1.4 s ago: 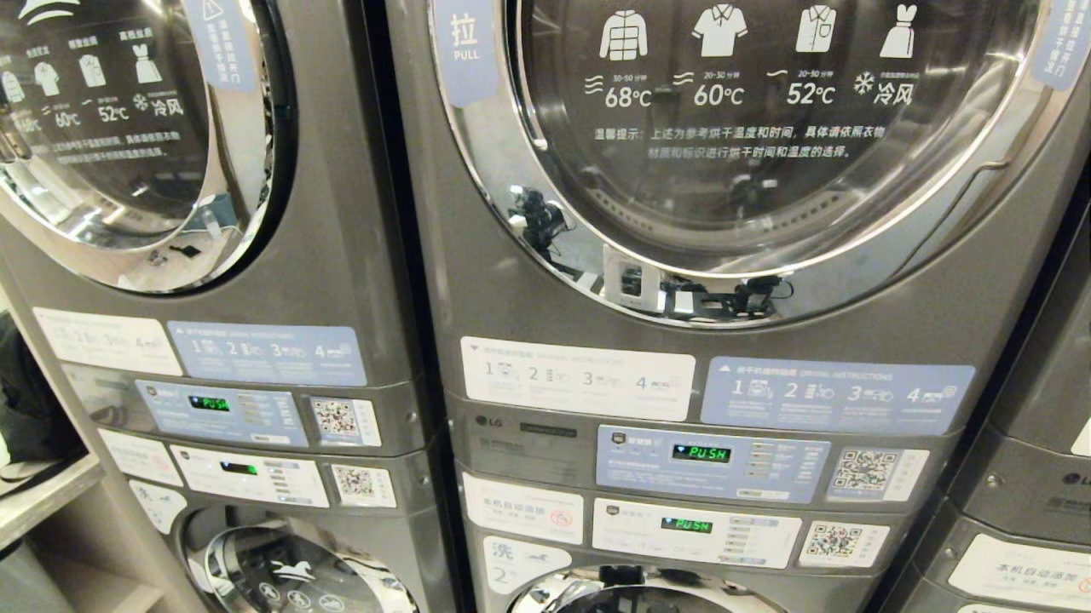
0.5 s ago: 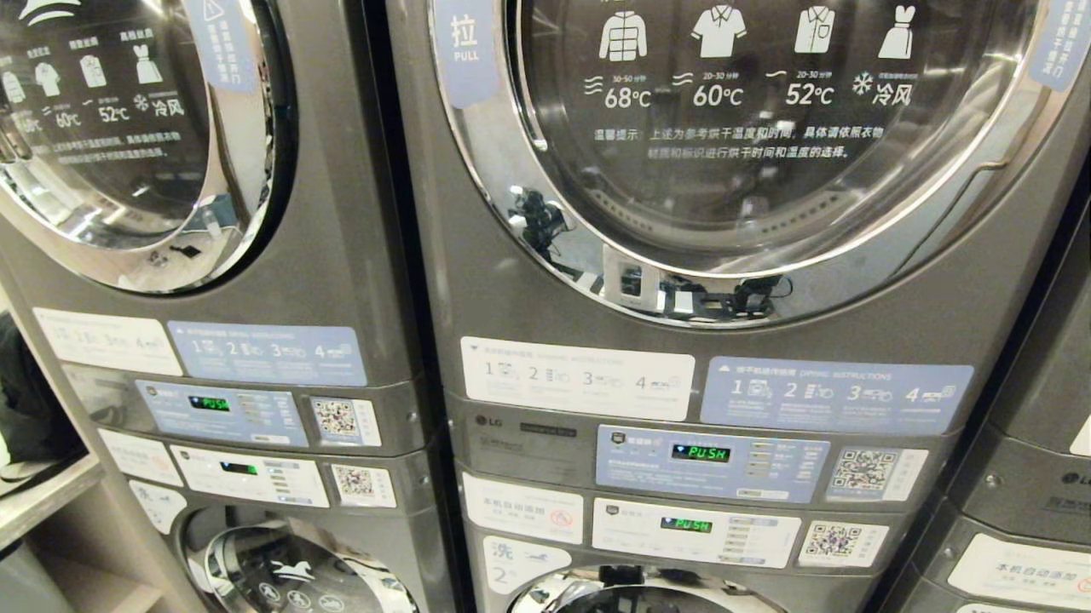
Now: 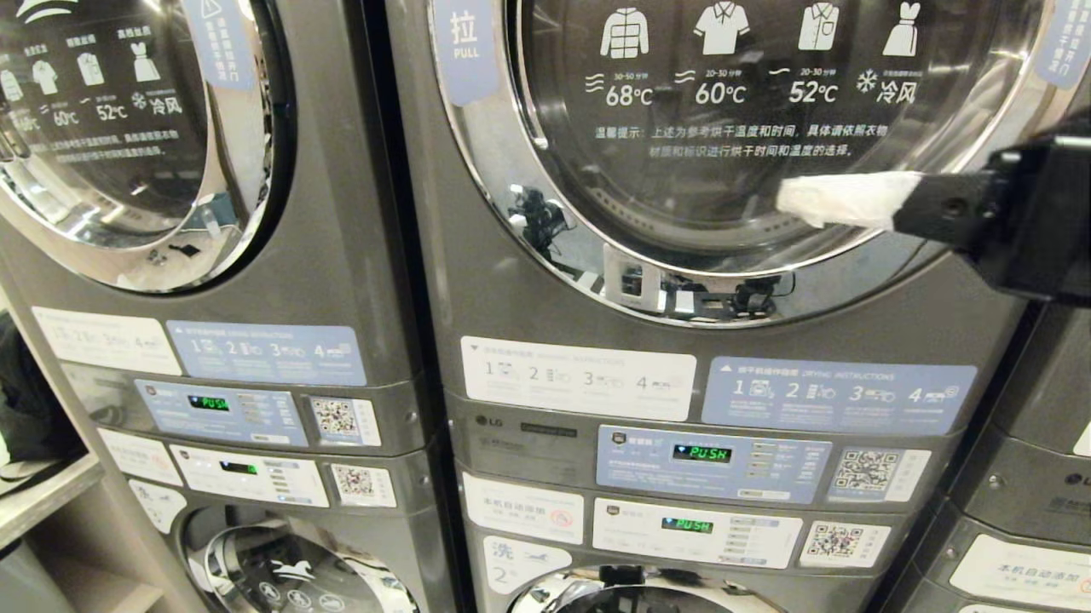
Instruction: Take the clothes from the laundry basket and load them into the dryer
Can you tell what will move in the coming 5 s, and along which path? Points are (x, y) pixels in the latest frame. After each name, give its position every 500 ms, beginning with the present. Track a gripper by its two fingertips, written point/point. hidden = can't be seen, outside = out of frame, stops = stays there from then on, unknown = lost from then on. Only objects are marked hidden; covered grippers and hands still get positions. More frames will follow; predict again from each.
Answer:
round chrome-rimmed dryer door: (753, 116) (753, 116) (753, 116) (753, 116) (753, 116) (753, 116) (752, 117) (745, 121) (733, 132) (724, 149) (734, 171)
robot's right gripper: (793, 181)/(804, 182) (597, 93)/(669, 102) (473, 126)/(586, 106) (440, 119)/(548, 103) (462, 117)/(555, 103) (449, 125)/(541, 108) (431, 140)/(524, 119) (411, 166)/(498, 133) (411, 210)/(495, 153) (461, 275)/(524, 164) (657, 334)/(637, 158)

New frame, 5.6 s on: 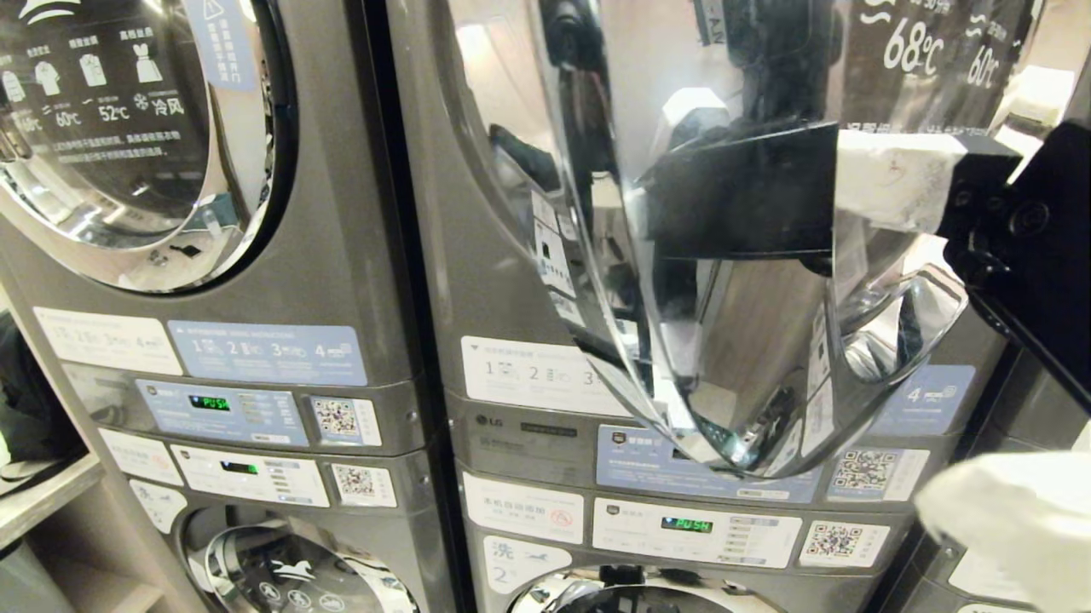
round chrome-rimmed dryer door: (767, 194) (812, 213) (835, 221) stops
robot's right gripper: (1012, 500)/(760, 168) outside/(972, 45) outside (1075, 577)/outside outside outside outside outside stops

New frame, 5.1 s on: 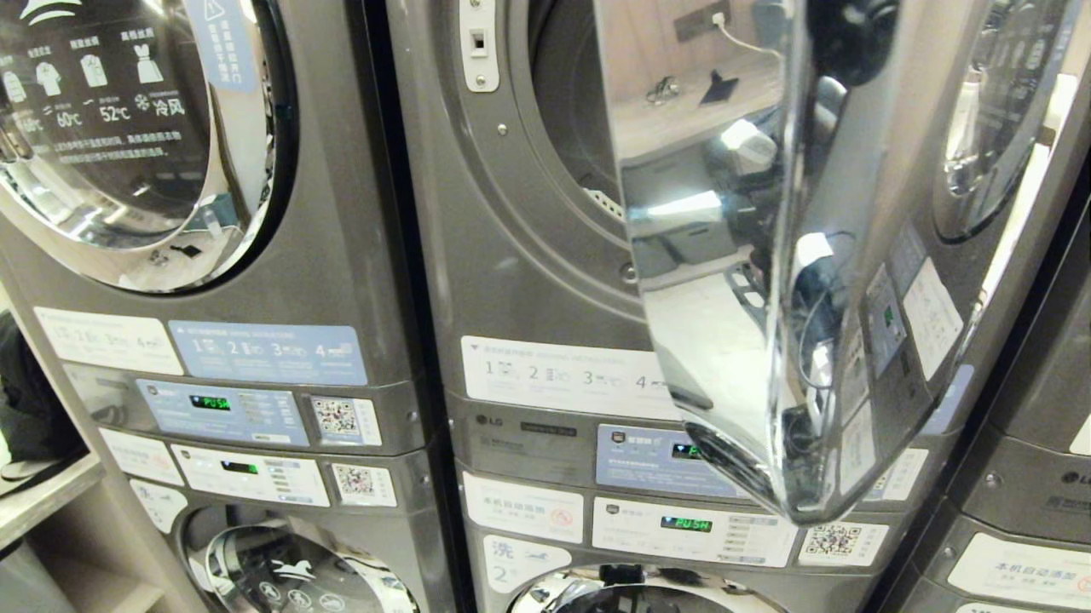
round chrome-rimmed dryer door: (837, 221) (797, 184) (768, 151) (750, 146) (654, 143) (617, 143) (506, 142) (376, 140) (327, 143) (278, 145) (265, 146)

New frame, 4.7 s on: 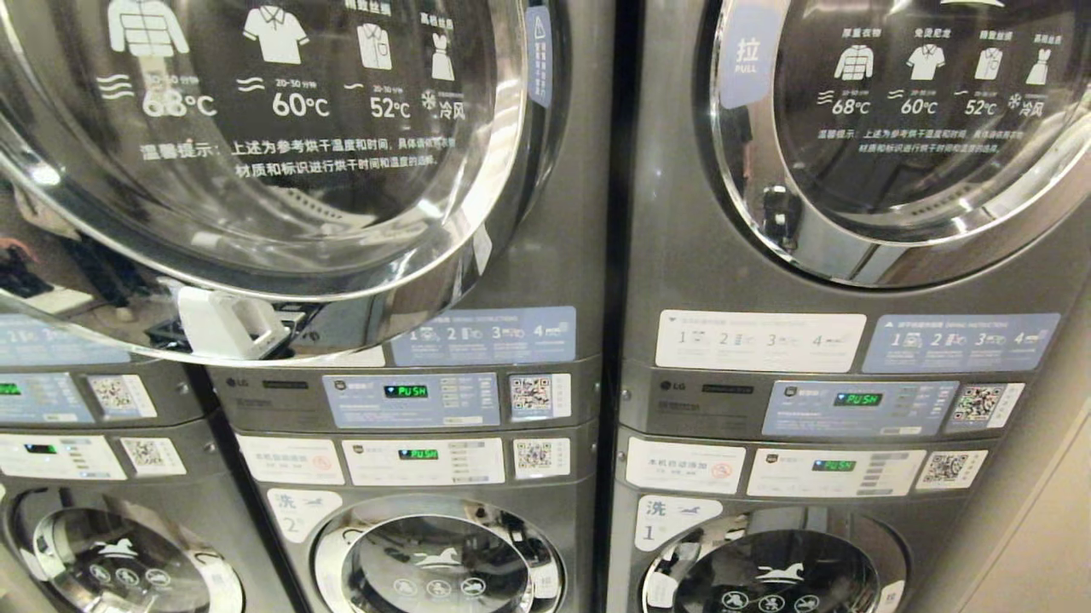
round chrome-rimmed dryer door: (256, 146) (273, 146) (276, 149) (279, 150) (278, 150) (278, 150) (286, 154) (296, 159) (307, 163) (504, 176) (733, 168)
robot's left gripper: outside outside outside outside outside outside (79, 103)/(80, 103) (85, 115)/(87, 114) (146, 148)/(147, 148) (271, 175)/(271, 177) (511, 130)/(513, 131)

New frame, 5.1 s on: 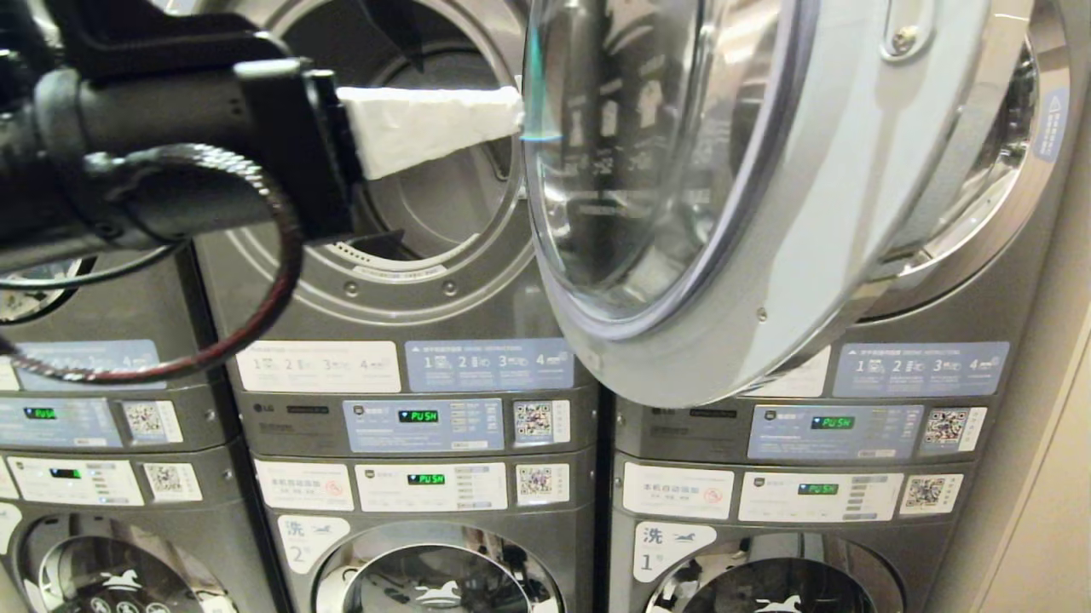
round chrome-rimmed dryer door: (764, 167) (784, 158) (805, 150) (803, 150) (802, 150) (801, 150) (801, 150) (802, 149) (803, 146) stops
robot's left gripper: (542, 124)/(544, 125) (695, 115)/(698, 116) (334, 150)/(337, 150) (131, 456)/(135, 456) outside outside stops

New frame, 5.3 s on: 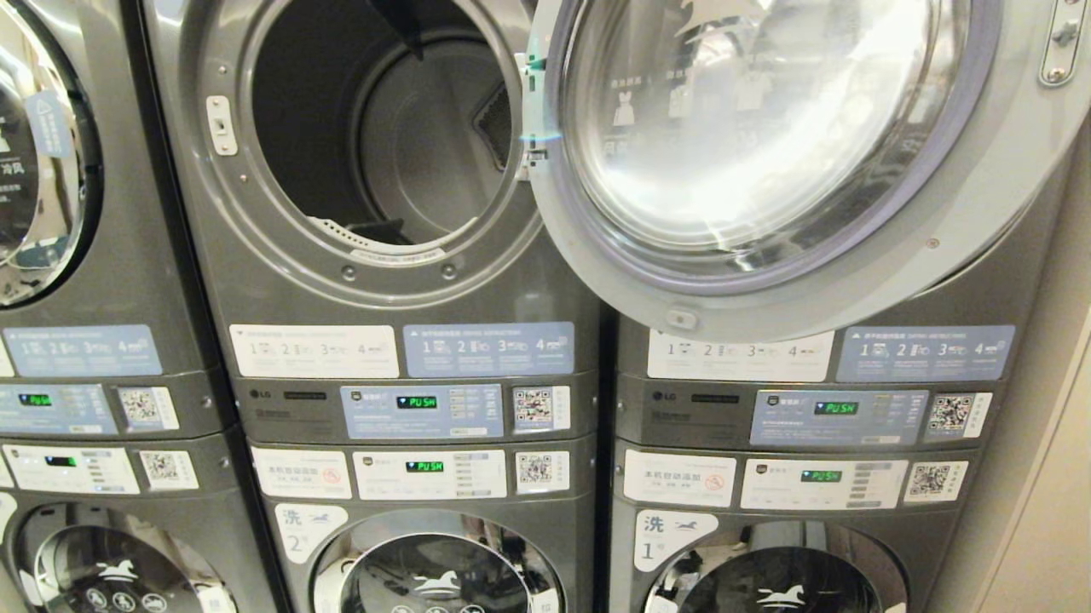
round chrome-rimmed dryer door: (806, 136) (807, 132) (809, 125) (809, 116) (803, 103) (791, 89) (766, 70) (724, 43) (685, 17) hidden hidden

